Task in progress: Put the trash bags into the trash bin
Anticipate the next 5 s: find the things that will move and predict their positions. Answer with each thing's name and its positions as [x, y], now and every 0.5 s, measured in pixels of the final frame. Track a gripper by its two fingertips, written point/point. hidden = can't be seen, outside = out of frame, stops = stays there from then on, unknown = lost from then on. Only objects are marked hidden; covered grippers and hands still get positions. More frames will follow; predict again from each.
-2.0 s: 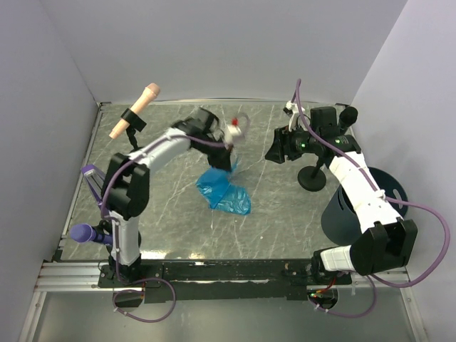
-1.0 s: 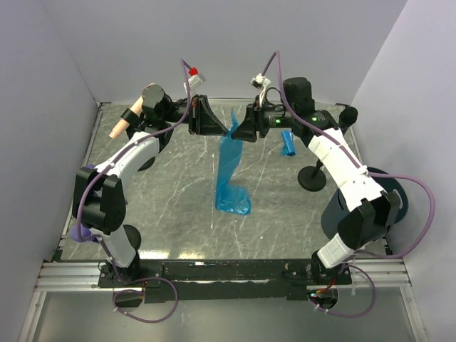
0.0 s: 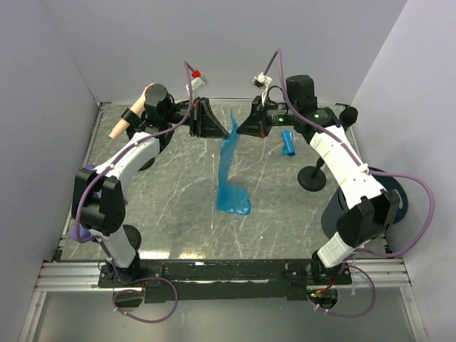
unrolled blue trash bag: [230, 177] [229, 177] [229, 183] [231, 184] [232, 182] [234, 179] [236, 172] [236, 172] [239, 172] [243, 173] [244, 169]
robot's left gripper: [229, 136]/[229, 136] [229, 136]/[229, 136] [229, 137]/[229, 137] [228, 137]/[228, 137] [230, 135]/[229, 137] [236, 133]/[236, 134] [235, 133]/[235, 133] [224, 126]/[224, 126] [224, 119]/[225, 123] [249, 115]/[257, 126] [251, 134]/[251, 134]
robot's right gripper: [236, 131]/[236, 131] [231, 141]/[233, 136] [227, 138]/[228, 135] [230, 134]/[230, 134] [234, 135]/[234, 135] [234, 134]/[234, 134] [239, 130]/[239, 130] [253, 133]/[253, 133] [263, 134]/[263, 134] stops

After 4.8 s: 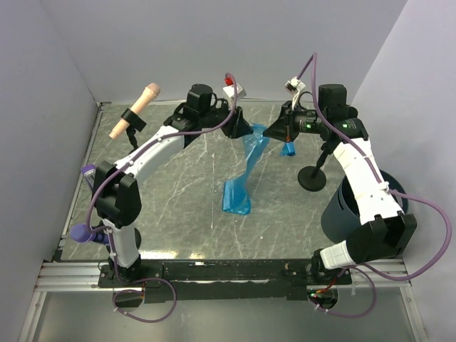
unrolled blue trash bag: [243, 171] [245, 165] [243, 166] [241, 165] [239, 164] [239, 163] [238, 167] [237, 171] [236, 175] stops
robot's left gripper: [249, 126]/[253, 131] [239, 132]/[239, 132] [230, 136]/[230, 136] [228, 138]/[228, 138] [226, 139]/[226, 139] [224, 139]/[224, 139] [224, 147]/[224, 147] [223, 146]/[223, 146] [226, 146]/[226, 146] stops
robot's right gripper: [263, 133]/[263, 133] [273, 139]/[273, 139] [281, 137]/[281, 137] [276, 138]/[277, 137] [263, 134]/[272, 126] [263, 133]/[273, 126] [264, 152]/[272, 142] [271, 153]/[281, 144] [248, 147]/[257, 143] [249, 150]/[255, 147] [249, 155]/[251, 154]

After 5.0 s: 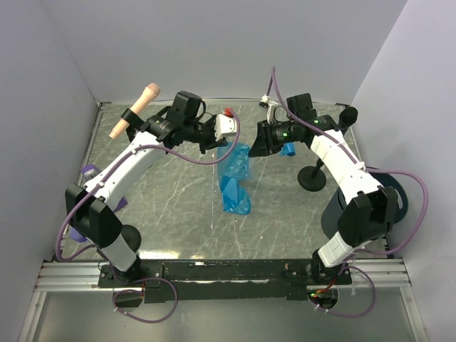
robot's left gripper: [227, 145]/[227, 145] [218, 116]/[229, 135] [229, 130]/[232, 135] [239, 139]/[243, 143] [243, 140]/[244, 141] [238, 138]/[243, 141] [246, 147]/[247, 147] [231, 136]/[231, 136] [221, 132]/[221, 132] [223, 133]/[223, 133] [222, 137]/[222, 137]
robot's right gripper: [249, 155]/[251, 154] [243, 153]/[243, 153] [244, 144]/[244, 144] [246, 143]/[246, 143] [246, 143]/[246, 143] [247, 143]/[247, 143] [248, 142]/[248, 142] [259, 145]/[259, 145] [268, 155]/[268, 155] [249, 150]/[254, 145] [236, 144]/[241, 139]

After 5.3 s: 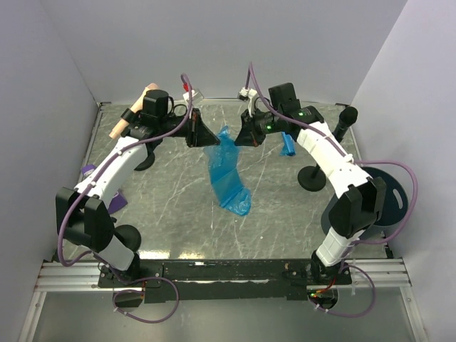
robot's right gripper: [235, 143]/[235, 143] [246, 144]/[246, 144] [229, 145]/[232, 141] [225, 146]/[228, 141] [225, 145]/[228, 139] [222, 141]/[222, 141] [229, 141]/[229, 141] [234, 141]/[234, 141] [241, 143]/[242, 141] [229, 150]/[232, 143] [227, 146]/[227, 146]

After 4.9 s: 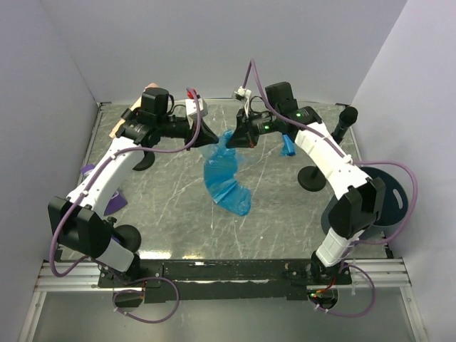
unrolled blue trash bag: [225, 174] [230, 174] [232, 175] [232, 172] [232, 168] [236, 169] [237, 169] [236, 170] [235, 171] [233, 172] [230, 172]
robot's left gripper: [218, 139]/[218, 140] [235, 134]/[237, 144] [233, 148]/[233, 149] [232, 148]/[232, 148] [225, 142]/[225, 142] [225, 137]/[227, 150] [235, 137]/[236, 139] [234, 142]/[234, 142] [234, 144]/[234, 144] [233, 143]/[233, 143] [225, 142]/[225, 142]
robot's right gripper: [226, 145]/[226, 145] [231, 145]/[231, 145] [238, 144]/[238, 144] [237, 156]/[243, 149] [246, 155]/[246, 155] [249, 153]/[249, 153] [250, 153]/[250, 153] [246, 149]/[248, 146] [241, 147]/[245, 141] [242, 138]/[242, 138] [246, 143]/[250, 138]

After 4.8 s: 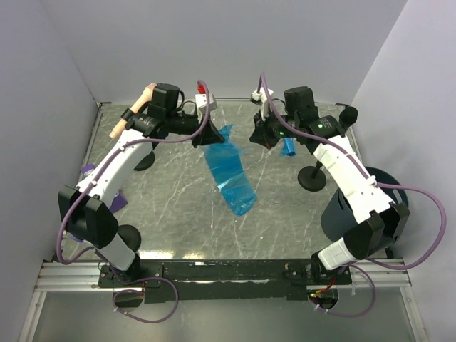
unrolled blue trash bag: [230, 172] [231, 173] [231, 172] [234, 168] [237, 162] [238, 159] [238, 160] [239, 165] [241, 164] [241, 161] [239, 160]
robot's left gripper: [224, 141]/[224, 141] [226, 144]/[226, 145] [228, 143]/[228, 144] [224, 136]/[224, 138] [214, 130]/[214, 130] [209, 124]/[209, 124] [212, 125]/[218, 132] [228, 127]/[233, 138] [225, 129]/[230, 145] [229, 130]/[235, 145] [233, 138]/[233, 138]
robot's right gripper: [250, 139]/[250, 139] [238, 144]/[242, 138] [230, 148]/[234, 142] [238, 140]/[238, 140] [259, 138]/[259, 138] [263, 136]/[263, 136] [261, 138]/[261, 138] [254, 134]/[254, 134] [255, 133]/[255, 133] [252, 133]/[252, 133] [258, 131]/[258, 131]

